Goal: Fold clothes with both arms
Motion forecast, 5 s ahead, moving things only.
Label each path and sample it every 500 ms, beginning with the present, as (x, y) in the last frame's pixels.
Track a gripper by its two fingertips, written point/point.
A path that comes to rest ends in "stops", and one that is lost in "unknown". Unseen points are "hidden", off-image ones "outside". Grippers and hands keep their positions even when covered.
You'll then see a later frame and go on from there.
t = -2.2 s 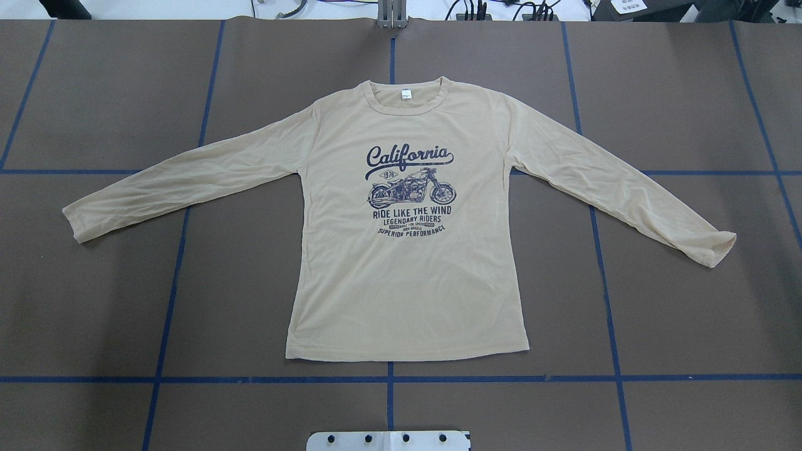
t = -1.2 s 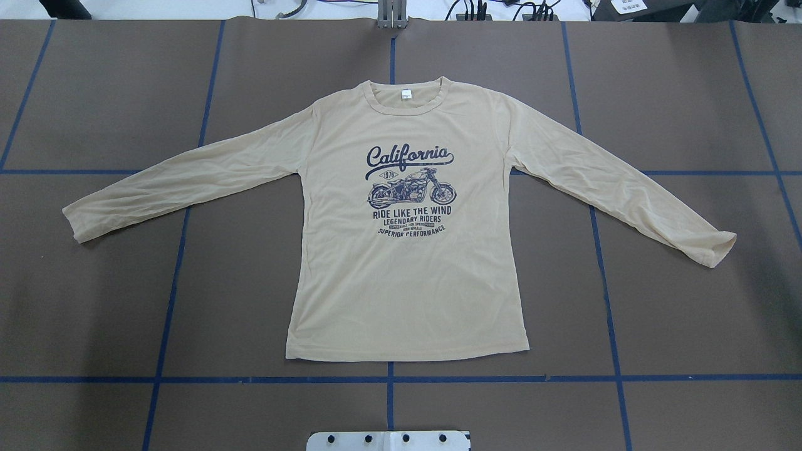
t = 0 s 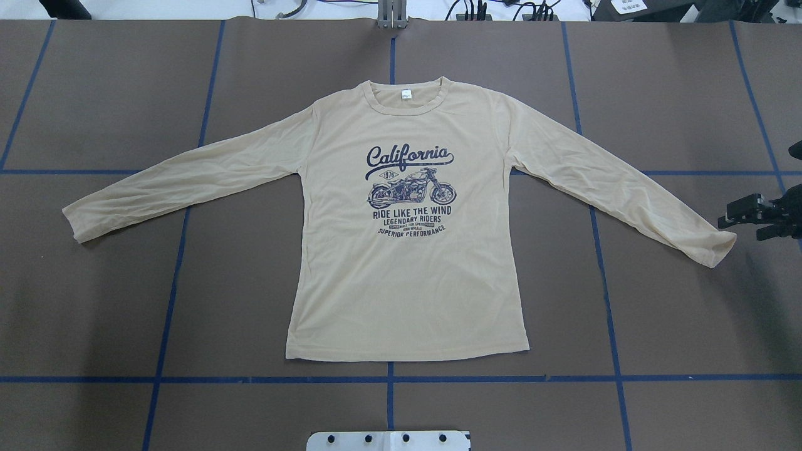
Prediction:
cream long-sleeve shirt: (403, 213) (403, 213) (403, 213) (403, 213) (396, 212) (383, 213) (378, 214) stops
robot's left gripper: outside outside outside outside outside outside outside outside outside (1, 202)/(38, 210) (60, 208)/(84, 212)
robot's right gripper: (721, 225)/(757, 236) (717, 230)/(752, 240) (716, 232)/(743, 241) (707, 222)/(708, 223) (586, 138)/(586, 139) (445, 83)/(445, 83) (336, 91)/(337, 92) (291, 112)/(303, 117) (272, 94)/(315, 118) (376, 105)/(416, 132) (493, 103)/(531, 131)

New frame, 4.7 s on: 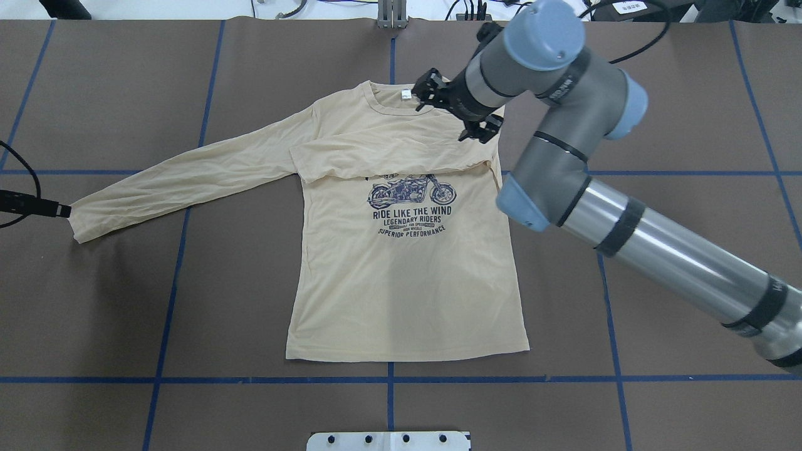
robot's left gripper: (35, 206)/(69, 212) (61, 207)/(80, 211) (52, 205)/(71, 208) (54, 207)/(72, 210) (60, 208)/(73, 210) (68, 209)/(68, 209) (84, 210)/(84, 210) (68, 211)/(78, 213) stops
robot's right gripper: (422, 108)/(461, 135) (529, 104)/(567, 131) (565, 118)/(604, 144) (575, 120)/(614, 146) (589, 120)/(628, 146) (594, 124)/(632, 151) (602, 124)/(640, 151) (612, 126)/(651, 152) stops

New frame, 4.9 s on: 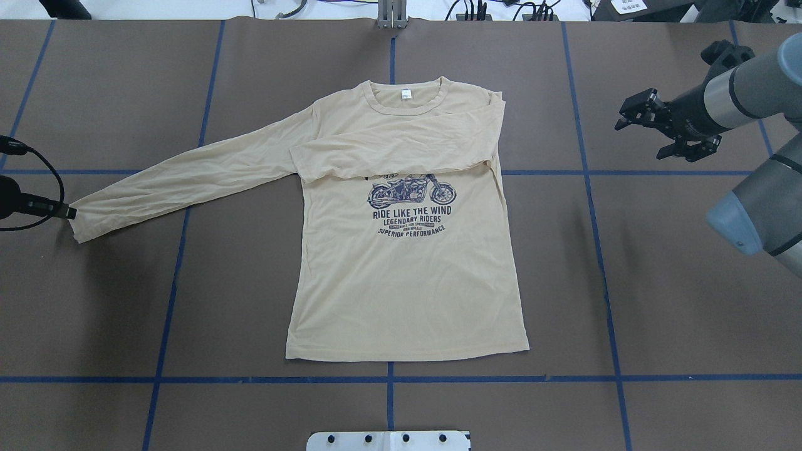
cream long-sleeve shirt: (375, 215) (375, 215) (375, 215) (380, 215) (389, 215) (398, 217) stops
robot's left gripper: (62, 212)/(75, 215) (63, 211)/(77, 214) (72, 210)/(73, 210) (119, 177)/(119, 177) (271, 160)/(272, 160) (403, 132)/(403, 132) (458, 117)/(458, 117) (475, 126)/(475, 126) (471, 130)/(500, 114) (413, 156)/(445, 138) (322, 164)/(353, 152)
robot's right gripper: (618, 127)/(657, 153) (619, 127)/(657, 153) (619, 127)/(657, 153) (629, 136)/(669, 160) (677, 155)/(722, 168) (695, 162)/(741, 173) (697, 162)/(743, 174) (698, 162)/(744, 174) (690, 165)/(735, 177) (613, 211)/(656, 232) (539, 302)/(576, 330)

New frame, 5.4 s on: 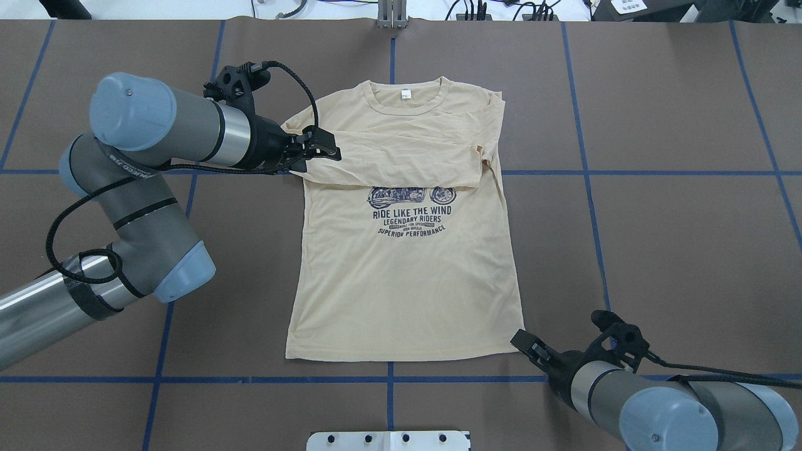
robot's left gripper: (308, 166)/(339, 155) (306, 167)/(338, 156) (304, 167)/(337, 156) (301, 169)/(333, 158) (301, 170)/(333, 158) (301, 171)/(333, 159) (301, 172)/(333, 161) (301, 171)/(333, 160) (299, 172)/(331, 160) (295, 233)/(329, 220) (294, 315)/(329, 303)
robot's right gripper: (517, 340)/(552, 368) (506, 345)/(539, 373) (509, 338)/(541, 365) (510, 338)/(542, 364) (504, 337)/(535, 363) (506, 332)/(537, 358) (512, 334)/(533, 353) (516, 341)/(524, 348) stops

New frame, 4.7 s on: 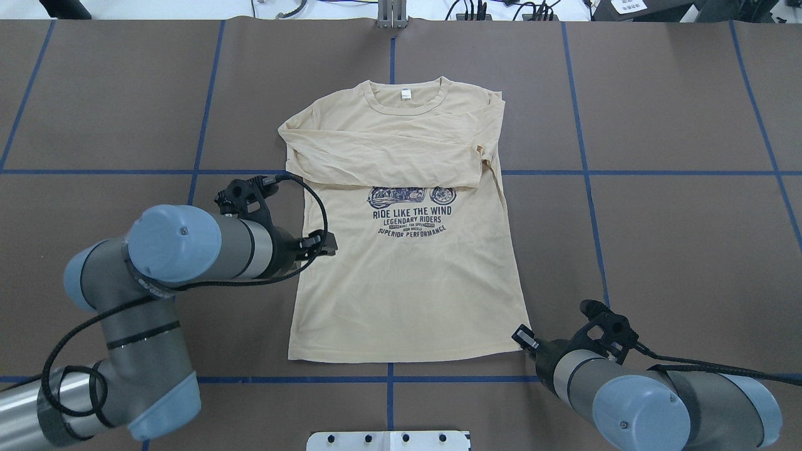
cream long-sleeve shirt: (403, 220) (403, 220) (403, 220) (403, 220) (403, 220) (403, 220) (404, 236) (405, 259) (405, 239) (405, 212) (404, 196)
robot's left gripper: (297, 265)/(332, 252) (288, 323)/(323, 311) (283, 336)/(318, 324) (280, 351)/(313, 340) (285, 363)/(312, 353) (297, 359)/(298, 358) (290, 365)/(290, 364) (289, 400)/(289, 400) (290, 339)/(291, 339) (288, 216)/(289, 216) (287, 161)/(288, 160)
robot's right gripper: (526, 343)/(526, 344) (525, 343)/(526, 344) (524, 343)/(525, 343) (524, 343)/(525, 344) (523, 343)/(524, 344) (524, 343)/(525, 343) (520, 354)/(521, 355) (526, 406)/(527, 406) (526, 347)/(527, 348) (527, 215)/(528, 216) (517, 158)/(518, 158)

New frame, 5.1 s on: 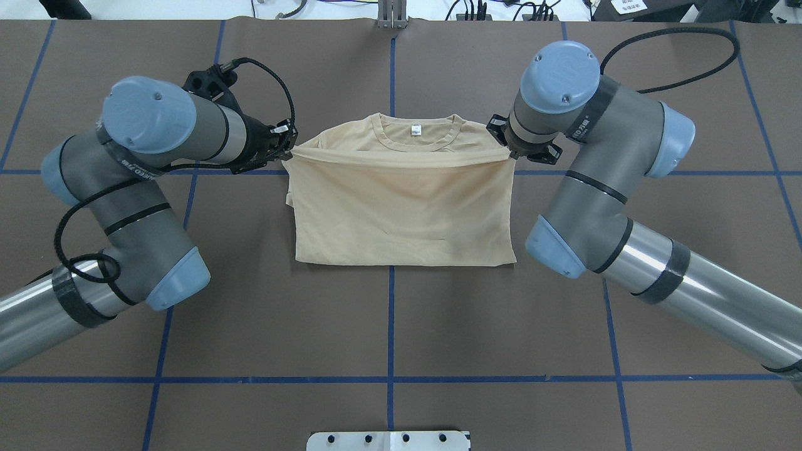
robot's left gripper: (289, 154)/(289, 154) (295, 141)/(296, 141) (293, 136)/(293, 136) (292, 136)/(292, 136) (289, 136)/(297, 132) (286, 117)/(294, 111) (272, 115)/(281, 110) (257, 123)/(266, 117) stops
robot's right gripper: (514, 154)/(515, 155) (501, 146)/(502, 146) (497, 144)/(498, 144) (496, 140)/(497, 140) (478, 125)/(506, 136) (508, 112)/(539, 129) (501, 171)/(527, 197) (488, 208)/(510, 233) (493, 226)/(516, 249) (497, 232)/(515, 251) (510, 242)/(511, 242)

